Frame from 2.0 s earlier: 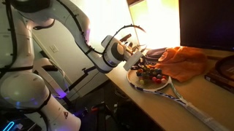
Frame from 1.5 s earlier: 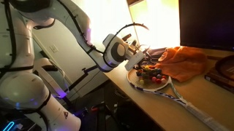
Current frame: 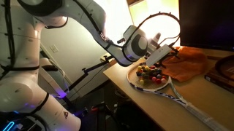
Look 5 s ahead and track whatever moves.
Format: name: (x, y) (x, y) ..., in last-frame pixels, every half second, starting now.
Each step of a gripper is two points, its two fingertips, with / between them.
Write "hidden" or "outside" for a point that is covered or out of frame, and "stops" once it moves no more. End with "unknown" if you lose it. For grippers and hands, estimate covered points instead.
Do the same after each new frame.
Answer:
orange towel: (183, 64) (183, 64) (183, 64) (183, 64) (184, 63) (185, 60) (187, 62) (189, 64) stops
multicoloured felt ball mat: (151, 75) (151, 75) (151, 75) (151, 75) (151, 75) (151, 75) (151, 75) (150, 75) (149, 77) (147, 78) (147, 78)
gripper: (178, 58)/(166, 67) (180, 58)/(167, 66) (182, 62)/(169, 69) (182, 64)/(174, 68) (180, 64)/(179, 65) (183, 48)/(182, 49) (180, 50)/(177, 54) (186, 54)/(176, 65) (179, 68)/(167, 77) (177, 78)/(164, 85) (174, 72)/(161, 79)

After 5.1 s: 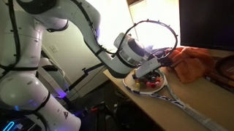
tennis racket: (165, 94) (165, 94) (165, 94) (165, 94) (165, 94) (165, 94) (165, 94) (165, 93) (165, 92) (166, 89) (166, 86)
multicoloured felt ball mat: (147, 78) (147, 78) (147, 78) (147, 78) hidden hidden hidden hidden hidden hidden (154, 66)
gripper: (173, 69)/(160, 76) (170, 73)/(156, 79) (171, 89)/(156, 90) (172, 85)/(157, 88) (173, 90)/(157, 91) (175, 95)/(159, 96) (178, 96)/(161, 97) (177, 95)/(166, 96) (174, 93)/(169, 94) (174, 89)/(170, 90) (176, 85)/(171, 86)

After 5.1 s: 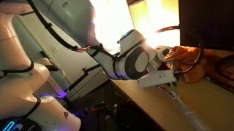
tennis racket: (166, 86) (163, 81) (162, 81) (162, 87) (165, 91) (167, 95) (166, 94) (164, 92) stops
multicoloured felt ball mat: (154, 66) (154, 61) (154, 62) (157, 67) (160, 73) (163, 79) (162, 79) (158, 77) (155, 75) (154, 76) (153, 77)
gripper: (176, 85)/(171, 85) (174, 81)/(170, 82) (174, 81)/(170, 82) (173, 87)/(169, 87) (172, 96)/(168, 96) (174, 111)/(170, 110) (173, 113)/(169, 112) (174, 97)/(170, 97) (174, 97)/(170, 97) (177, 100)/(171, 100) (186, 89)/(170, 92)

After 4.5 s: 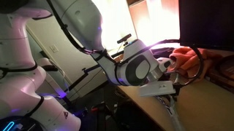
tennis racket: (163, 91) (163, 91) (163, 91) (165, 91) (167, 91) (168, 91) (169, 91) (169, 91) (167, 93) (165, 95) (165, 95)
multicoloured felt ball mat: (154, 76) (154, 77) (153, 77) (154, 77) (156, 77) (157, 77) (158, 77) (158, 77) (155, 80) (153, 81) (153, 82)
gripper: (176, 99)/(171, 100) (186, 90)/(170, 93) (185, 77)/(169, 83) (188, 77)/(173, 82) (184, 78)/(179, 80) (182, 78)/(182, 78) (183, 78)/(181, 79) (186, 78)/(181, 80) (194, 79)/(178, 84) (190, 78)/(173, 84) (189, 67)/(172, 75)

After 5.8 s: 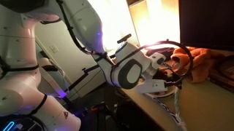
tennis racket: (165, 95) (165, 95) (165, 95) (165, 95) (165, 95) (167, 95) (170, 94) (170, 92) (168, 93) (168, 96) (169, 100)
multicoloured felt ball mat: (153, 82) (153, 82) (153, 82) (153, 82) hidden hidden hidden hidden (153, 81) (152, 84) (151, 88)
gripper: (180, 87)/(164, 90) (180, 87)/(164, 89) (183, 82)/(165, 84) (184, 95)/(165, 93) (184, 106)/(166, 101) (185, 104)/(168, 100) (185, 98)/(178, 97) (184, 96)/(180, 96) (184, 94)/(180, 95) (186, 97)/(182, 98) (186, 96)/(182, 98)

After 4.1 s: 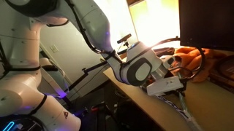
tennis racket: (168, 93) (169, 97) (169, 100) (171, 96) (173, 90) (172, 87) (167, 84) (158, 82) (161, 85) (169, 87) (171, 90)
multicoloured felt ball mat: (153, 81) (152, 85) (150, 88) (150, 86) (148, 83) (142, 80) (134, 80) (123, 87) (120, 90) hidden hidden
gripper: (184, 95)/(180, 96) (186, 97)/(182, 98) (186, 96)/(182, 98) (186, 90)/(183, 92) (186, 83)/(183, 85) (180, 78)/(177, 81) (165, 69)/(162, 71) (160, 68)/(157, 70) (164, 76)/(162, 77) (177, 78)/(174, 80) (181, 83)/(177, 85)

